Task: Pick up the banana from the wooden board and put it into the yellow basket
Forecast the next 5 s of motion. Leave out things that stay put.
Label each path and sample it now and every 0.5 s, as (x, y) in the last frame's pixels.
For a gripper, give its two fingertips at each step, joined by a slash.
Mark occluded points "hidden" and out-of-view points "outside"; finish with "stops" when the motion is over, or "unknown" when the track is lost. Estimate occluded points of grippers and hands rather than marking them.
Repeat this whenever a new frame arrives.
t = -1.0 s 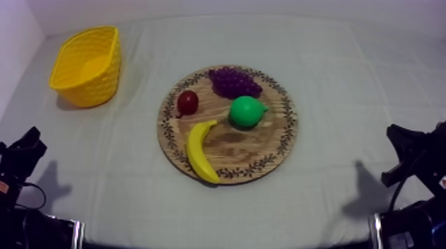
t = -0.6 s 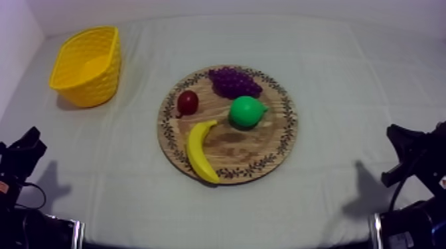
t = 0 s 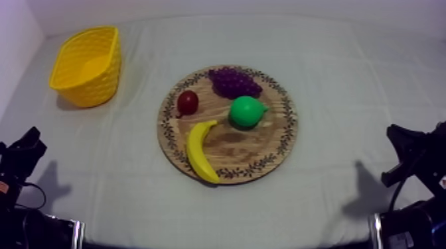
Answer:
robot's left gripper: (37, 131)/(37, 131) (38, 133)/(38, 133) (18, 101)/(18, 101) (13, 9)/(13, 9) outside (139, 46)/(142, 45) (153, 113)/(157, 112) (149, 124)/(173, 119) (156, 139)/(181, 134) (171, 146)/(196, 144) (182, 145)/(206, 143)

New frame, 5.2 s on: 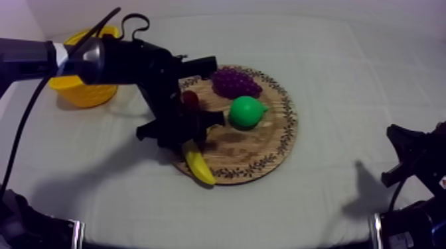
yellow banana: (197, 154) (194, 128) (192, 102) (117, 21) (79, 30) (79, 45) (86, 56) hidden hidden hidden hidden
robot's left gripper: (179, 148)/(203, 146) (184, 150)/(204, 151) (179, 101)/(199, 100) (103, 15)/(122, 8) (64, 41)/(79, 35) (74, 57)/(89, 51) (82, 68)/(96, 62) (86, 65)/(99, 59) (92, 27)/(93, 26) (35, 46)/(35, 46) (29, 120)/(29, 120)

